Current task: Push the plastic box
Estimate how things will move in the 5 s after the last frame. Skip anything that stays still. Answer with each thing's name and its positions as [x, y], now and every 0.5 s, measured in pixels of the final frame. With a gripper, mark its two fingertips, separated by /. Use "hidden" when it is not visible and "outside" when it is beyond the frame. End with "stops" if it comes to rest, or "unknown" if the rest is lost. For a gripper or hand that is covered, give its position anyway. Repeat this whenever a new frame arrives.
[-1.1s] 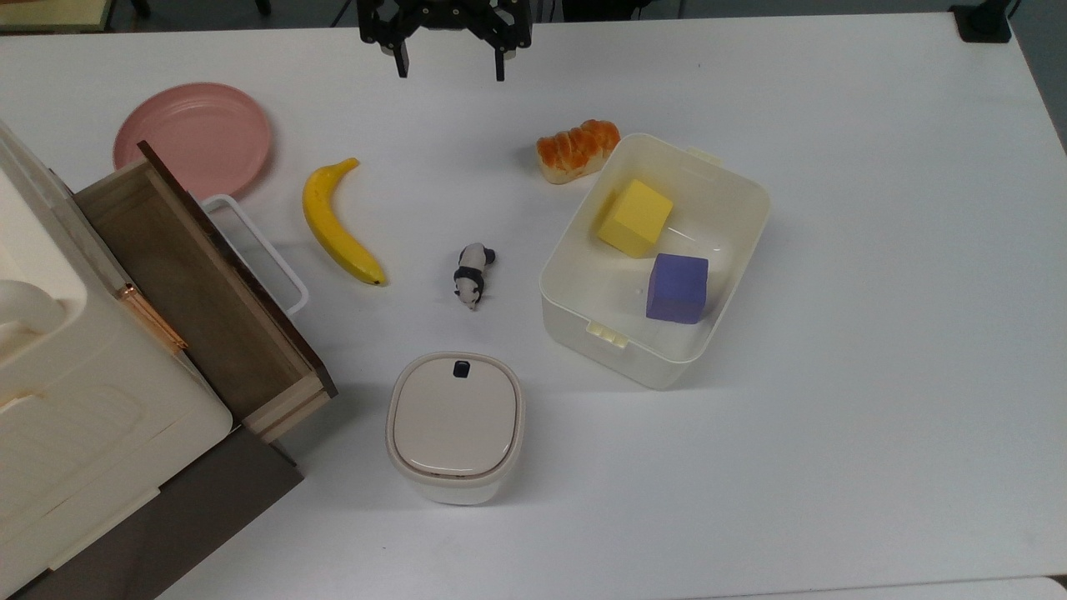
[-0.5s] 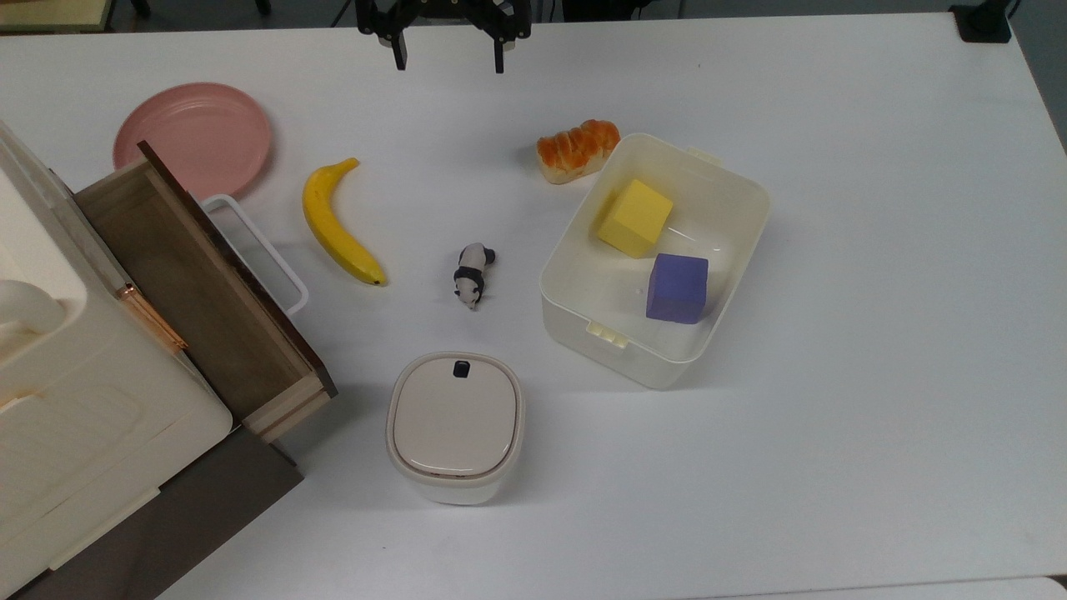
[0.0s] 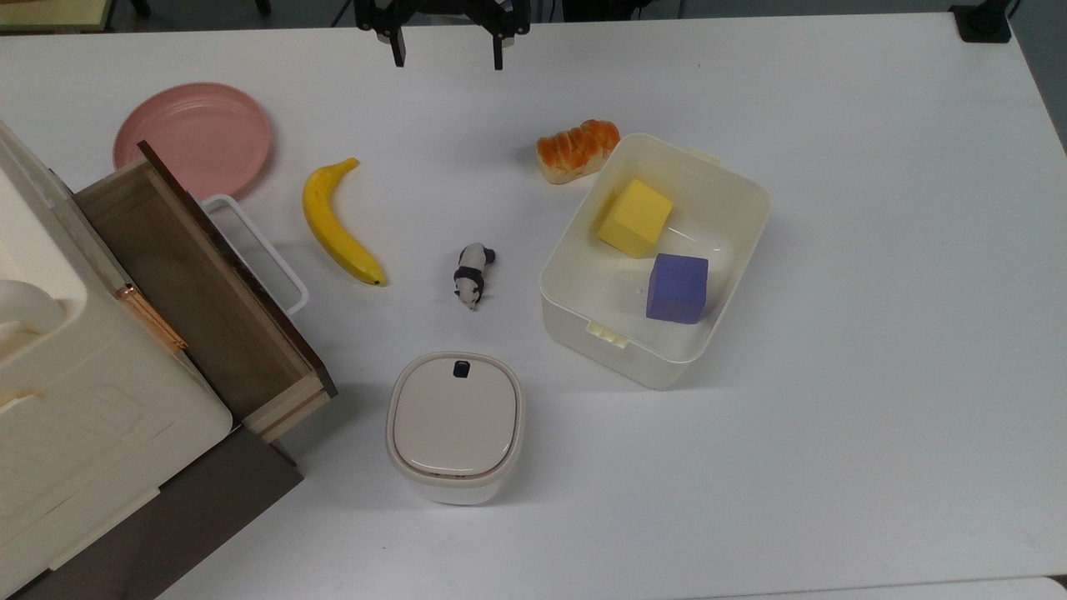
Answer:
gripper: [405, 61]/[494, 64] [404, 59]/[493, 61] [395, 46]/[484, 47] [394, 47]/[484, 46] [395, 51]/[485, 44] [408, 79]/[482, 45] [428, 107]/[481, 57] [457, 165]/[505, 114] [466, 195]/[512, 145] [498, 210]/[537, 158] [511, 225]/[549, 173]

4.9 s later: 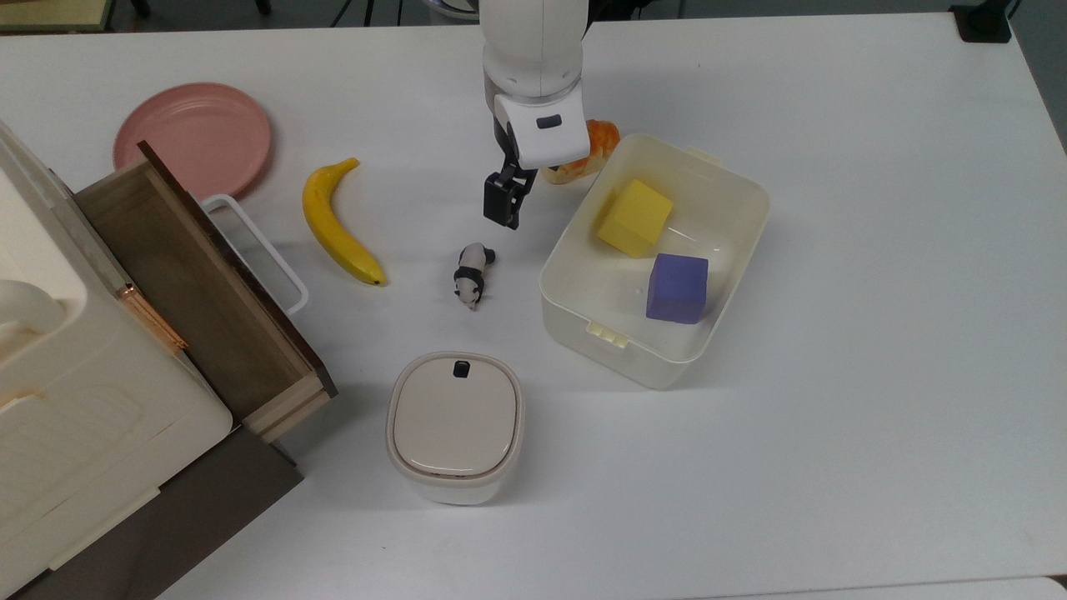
translucent plastic box: [654, 260] [659, 263] [684, 273] [714, 287] [734, 295] stops
yellow cube: [635, 218] [641, 221] [666, 230] [687, 240] [706, 248] stops
blue cube: [677, 288] [682, 292] [705, 303] [732, 313] [754, 320] stops
gripper: [511, 223]/[549, 171] [535, 251]/[571, 199] [577, 265]/[613, 215] [608, 268]/[641, 216] [632, 274]/[662, 222] [639, 271]/[668, 219] [578, 195]/[615, 140] [466, 129]/[519, 77] [423, 91]/[495, 55] [442, 77]/[528, 67] [449, 78]/[536, 75]

